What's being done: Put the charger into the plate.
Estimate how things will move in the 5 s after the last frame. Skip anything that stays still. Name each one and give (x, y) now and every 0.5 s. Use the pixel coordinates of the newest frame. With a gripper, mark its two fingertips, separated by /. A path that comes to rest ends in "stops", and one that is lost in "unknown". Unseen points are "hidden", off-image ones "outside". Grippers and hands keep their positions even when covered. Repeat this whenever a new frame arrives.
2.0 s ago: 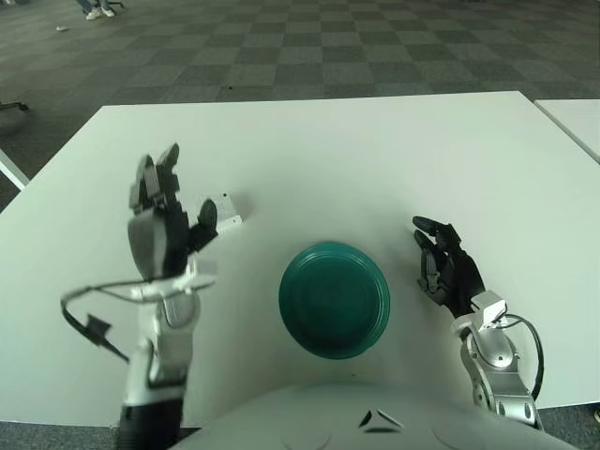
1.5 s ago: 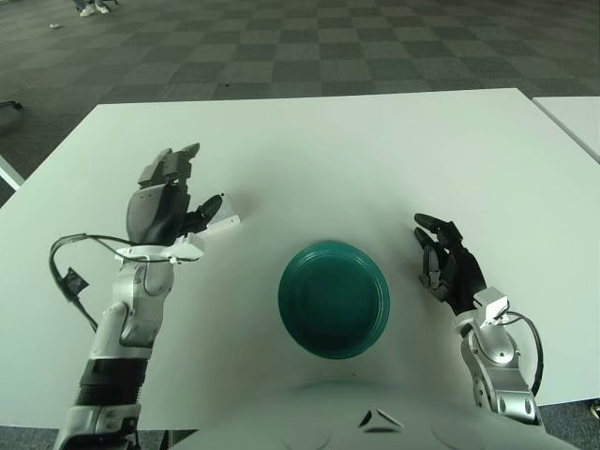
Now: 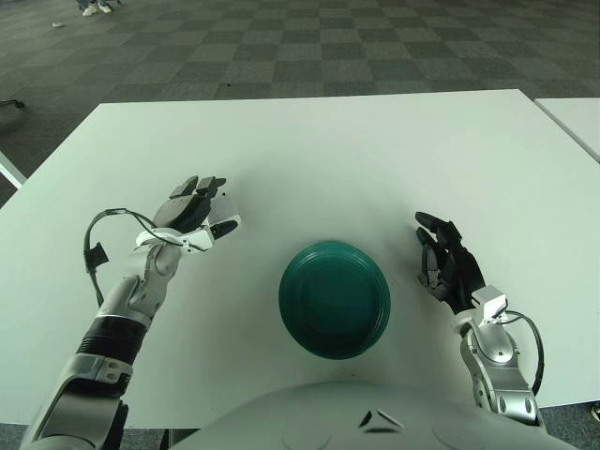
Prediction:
white charger: (221, 214) (220, 211) (219, 209) (218, 206) (212, 206) (208, 206) (208, 206) (209, 216) (210, 231) (211, 241) (212, 244)
left gripper: (236, 223)/(225, 180) (239, 221)/(228, 182) (242, 219)/(231, 183) (245, 217)/(233, 185) (235, 206)/(233, 194) (230, 202)/(234, 198) (229, 204)/(234, 199) (230, 213)/(239, 205) (233, 217)/(247, 207) (235, 207)/(252, 197) (234, 197)/(253, 186)

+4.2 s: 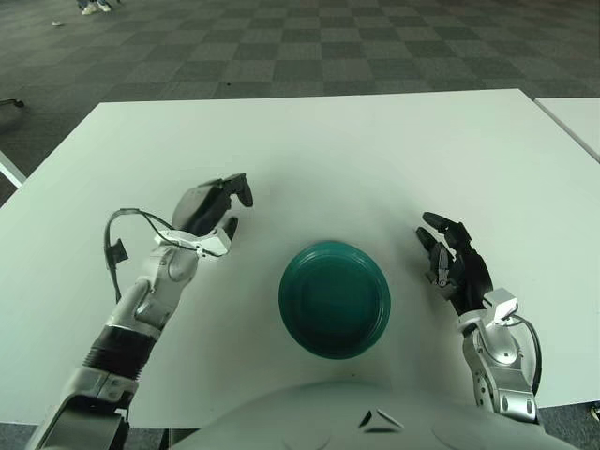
left gripper: (235, 217)/(250, 206) (234, 201)/(253, 192) (235, 203)/(251, 188) (237, 219)/(247, 191) (239, 234)/(242, 194) (234, 246)/(224, 186) (232, 253)/(216, 185) (231, 260)/(211, 198) (233, 262)/(215, 214) (235, 259)/(218, 220) (232, 251)/(216, 215)

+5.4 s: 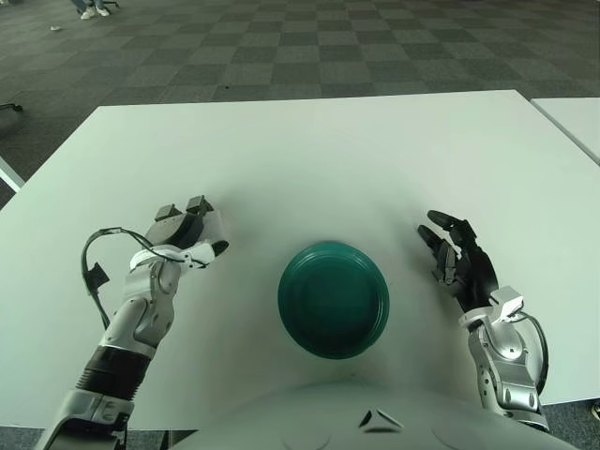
white charger: (205, 230) (202, 230) (224, 228) (265, 215) (304, 229) (329, 252) (333, 269) (333, 279) (337, 286) (350, 303) (352, 307)
left gripper: (228, 244)/(213, 210) (220, 246)/(214, 209) (235, 249)/(242, 206) (272, 240)/(289, 193) (301, 255)/(332, 210) (314, 275)/(360, 240) (320, 294)/(364, 260) (326, 306)/(361, 267) (338, 318)/(360, 267) (345, 314)/(364, 269) (332, 291)/(343, 247)

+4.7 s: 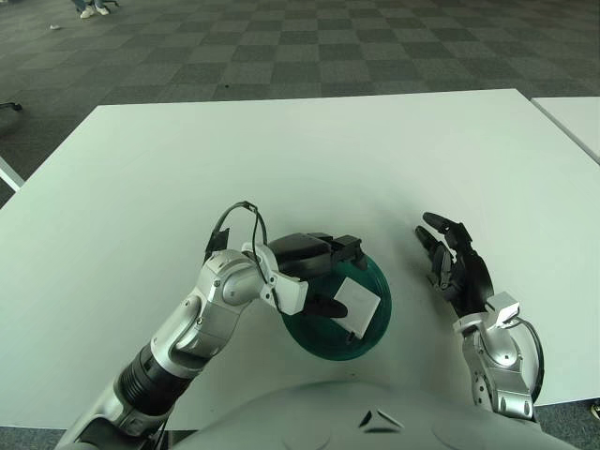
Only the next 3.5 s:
left gripper: (347, 312)/(365, 269) (321, 277)/(329, 232) (296, 243)/(293, 195) (263, 245)/(257, 203) (241, 260)/(237, 226) (241, 260)/(242, 227) (245, 263)/(246, 230) (251, 270)/(251, 234)

